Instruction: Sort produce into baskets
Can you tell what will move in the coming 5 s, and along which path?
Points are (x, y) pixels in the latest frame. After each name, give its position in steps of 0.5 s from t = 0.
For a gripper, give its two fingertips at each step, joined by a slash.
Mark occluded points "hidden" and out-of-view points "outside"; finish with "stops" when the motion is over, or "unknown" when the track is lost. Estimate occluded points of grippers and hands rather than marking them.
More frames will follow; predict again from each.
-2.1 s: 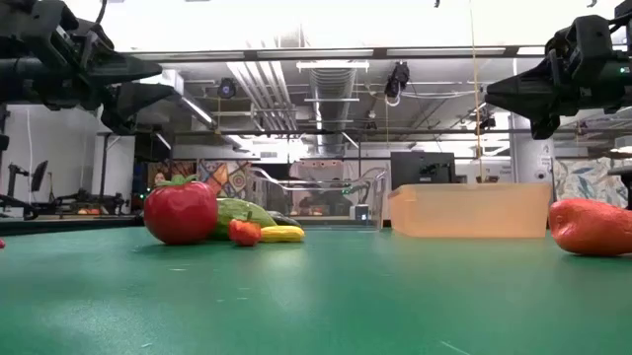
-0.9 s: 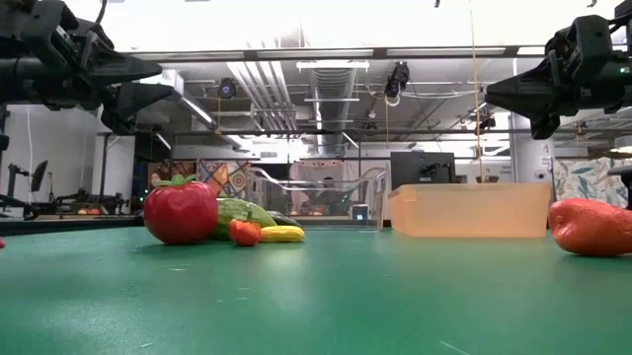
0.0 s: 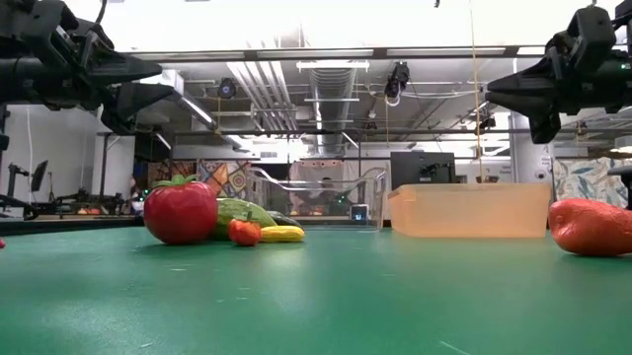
large red tomato: (181, 211) (181, 211) (181, 211) (181, 211) (181, 211) (181, 211) (181, 211) (181, 211) (185, 211) (184, 207) (183, 175)
robot's left gripper: (170, 89)/(161, 72) (170, 89)/(161, 72) (171, 87)/(165, 62) (171, 80)/(168, 55) (176, 39)/(177, 10) (182, 111)/(186, 82) (183, 169)/(210, 149) (172, 192)/(201, 185) (173, 197)/(205, 190) (171, 214)/(204, 211) (164, 176)/(179, 169)
robot's right gripper: (489, 96)/(488, 102) (482, 71)/(483, 78) (473, 50)/(475, 55) (458, 40)/(461, 44) (455, 31)/(457, 36) (453, 27)/(454, 32) (453, 26)/(454, 31) (456, 9)/(458, 14) stops

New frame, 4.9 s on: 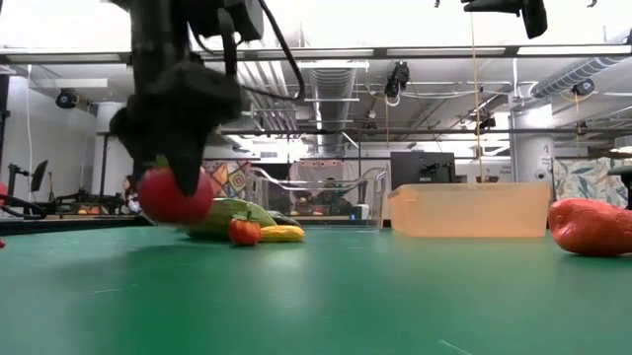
large red tomato: (176, 193) (211, 100) (251, 116) (290, 132) (304, 162) (305, 179) (298, 192) (298, 201) (297, 207) stops
robot's left gripper: (163, 194)/(184, 189) (209, 107)/(220, 94) (284, 84)/(300, 71) (283, 138)/(304, 129) (303, 156)/(321, 154) (293, 180)/(311, 180) (289, 189)/(306, 189) (289, 189)/(308, 190) (285, 188)/(308, 189) (301, 104)/(318, 94) (278, 28)/outside
robot's right gripper: (452, 11)/(453, 15) (452, 13)/(454, 17) (453, 14)/(455, 19) (457, 26)/(459, 30) (459, 30)/(462, 34) (460, 31)/(463, 35) (461, 33)/(463, 36) (461, 34)/(463, 37) (461, 34)/(463, 37) (447, 18)/(449, 23) (460, 37)/(460, 42)

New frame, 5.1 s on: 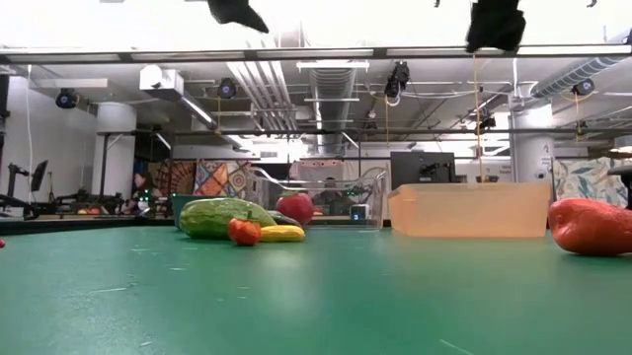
large orange carrot: (607, 228) (607, 228) (605, 226) (602, 225) (599, 223) (529, 164) (405, 79) (377, 75) (437, 146) (451, 169) (452, 217)
robot's left gripper: (266, 32)/outside (247, 40)/outside (247, 46)/(255, 1) (246, 50)/(257, 10) (245, 50)/(257, 11) (246, 52)/(259, 13) (251, 43)/(265, 1) (241, 24)/outside (174, 63)/(193, 33) (182, 99)/(188, 68) (209, 136)/(194, 121)
robot's right gripper: (470, 39)/(469, 46) (549, 76)/(539, 91) (581, 134)/(557, 145) outside/(604, 200) outside/(611, 232) (554, 167)/(541, 176) (375, 59)/(378, 70) (342, 52)/(347, 60) (420, 143)/(430, 144) (434, 166)/(448, 167) (430, 159)/(447, 162)

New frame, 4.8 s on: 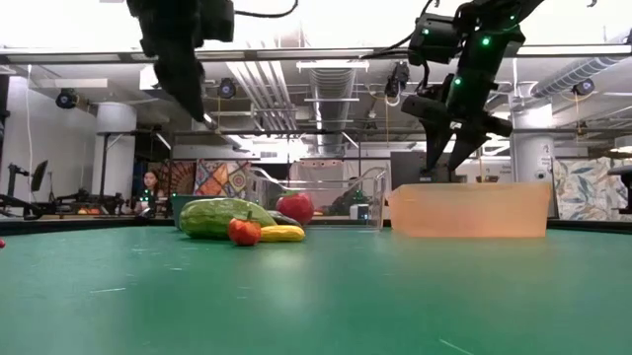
light green cucumber: (225, 219) (225, 219) (225, 218) (228, 217) (242, 90) (251, 3) hidden hidden (336, 18) (387, 101) (437, 183)
robot's left gripper: (202, 120)/(197, 96) (220, 170)/(200, 165) (218, 213)/(198, 219) (201, 227)/(191, 232) (207, 148)/(205, 142) outside outside outside (279, 52)/(293, 24) (219, 111)/(230, 93) (226, 152)/(230, 139)
robot's right gripper: (431, 162)/(448, 164) (430, 156)/(447, 159) (429, 155)/(447, 160) (428, 155)/(447, 160) (423, 135)/(442, 143) outside outside outside (327, 3)/(334, 23) (429, 126)/(444, 127) (419, 135)/(438, 137)

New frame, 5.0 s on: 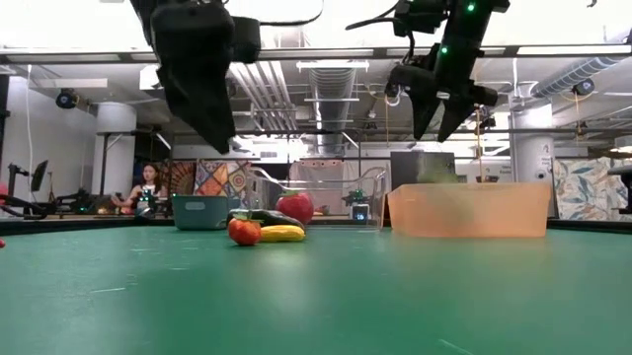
light green cucumber: (437, 183) (434, 203) (431, 218) stops
small red-orange pepper: (245, 232) (245, 232) (245, 232) (245, 232) (251, 180) (275, 107) (316, 153) (347, 216) stops
robot's left gripper: (226, 152)/(230, 139) (239, 178)/(239, 171) (245, 218)/(242, 219) (251, 231)/(251, 233) (254, 194)/(253, 192) (283, 86)/(285, 83) (306, 136)/(312, 133) (286, 127)/(294, 119) (256, 110)/(252, 91) (259, 190)/(260, 186) (261, 237)/(262, 239)

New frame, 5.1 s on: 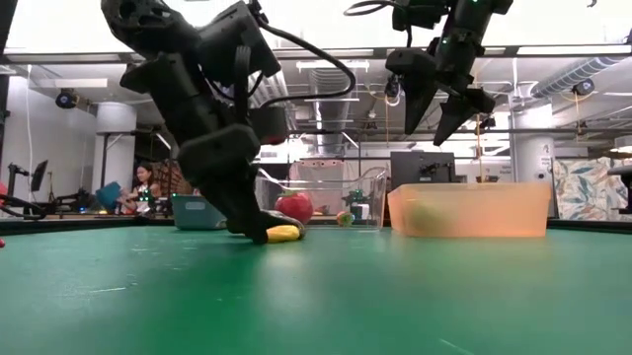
yellow corn cob: (271, 234) (278, 207) (290, 91) hidden hidden (341, 47) (426, 138) hidden hidden hidden hidden
robot's left gripper: (260, 241)/(262, 243) (266, 207)/(266, 207) (278, 29)/(278, 29) outside outside (295, 27)/(298, 15) (254, 111)/(261, 100) (253, 134)/(255, 124) (258, 181)/(250, 183) (269, 198)/(254, 205) (269, 207)/(254, 212)
robot's right gripper: (411, 131)/(435, 140) (412, 130)/(434, 140) (344, 27)/(356, 57) outside outside outside/(320, 3) (441, 148)/(447, 149) (434, 148)/(452, 152) (422, 143)/(445, 150) stops

